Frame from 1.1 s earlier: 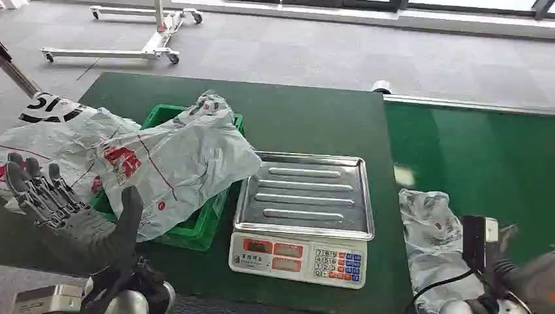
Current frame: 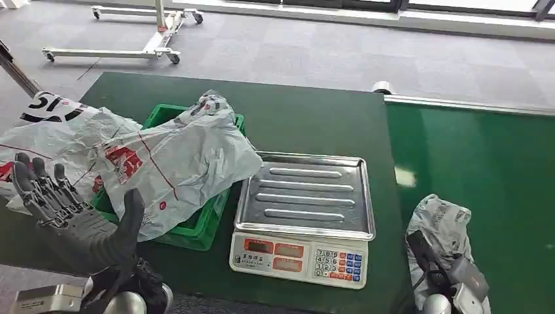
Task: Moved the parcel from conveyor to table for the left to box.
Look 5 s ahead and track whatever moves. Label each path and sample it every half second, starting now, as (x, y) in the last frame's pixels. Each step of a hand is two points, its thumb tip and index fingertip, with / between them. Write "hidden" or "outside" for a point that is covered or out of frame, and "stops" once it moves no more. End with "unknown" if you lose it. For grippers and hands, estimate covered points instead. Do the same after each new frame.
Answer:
grey plastic parcel with red print: (444, 258) (439, 257) (480, 251) (452, 274) (452, 274) (452, 274) (452, 274) (452, 277) (442, 278) (443, 272) (466, 227)
left robot hand: (134, 191)/(18, 164) (131, 188)/(15, 161) (130, 185)/(12, 160) (134, 184)/(18, 158) (136, 183)/(21, 157) (139, 185)/(26, 157) (141, 187)/(32, 156) (144, 187)/(37, 155) (137, 185)/(26, 157) (126, 184)/(7, 162) (116, 187)/(0, 182)
right robot hand: (436, 260)/(459, 255) (434, 257)/(451, 249) (484, 215)/(517, 222) (520, 201)/(554, 236) (521, 205)/(551, 241) (495, 233)/(532, 251) (468, 261)/(513, 262) (433, 268)/(458, 256) (412, 262)/(426, 248) (408, 249)/(422, 235) (431, 205)/(455, 183)

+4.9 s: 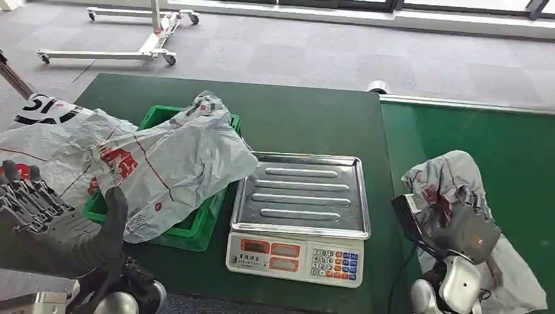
grey plastic parcel with red print: (473, 232) (426, 192) (395, 201) (364, 210) (352, 213) (353, 212) (354, 211) (355, 209) (348, 206) (305, 151) (217, 89)
left robot hand: (115, 188)/(0, 185) (122, 182)/(2, 160) (135, 185)/(22, 160) (148, 188)/(41, 160) (187, 197)/(99, 156) (233, 203)/(180, 163) (272, 205)/(261, 178) (311, 206)/(342, 193) (319, 213)/(344, 204) (285, 167)/(299, 150) (209, 112)/(205, 90)
right robot hand: (435, 208)/(459, 187) (406, 183)/(428, 154) (441, 162)/(480, 170) (475, 141)/(533, 185) outside outside outside (548, 206)/(554, 239) (550, 193)/(554, 233) outside outside

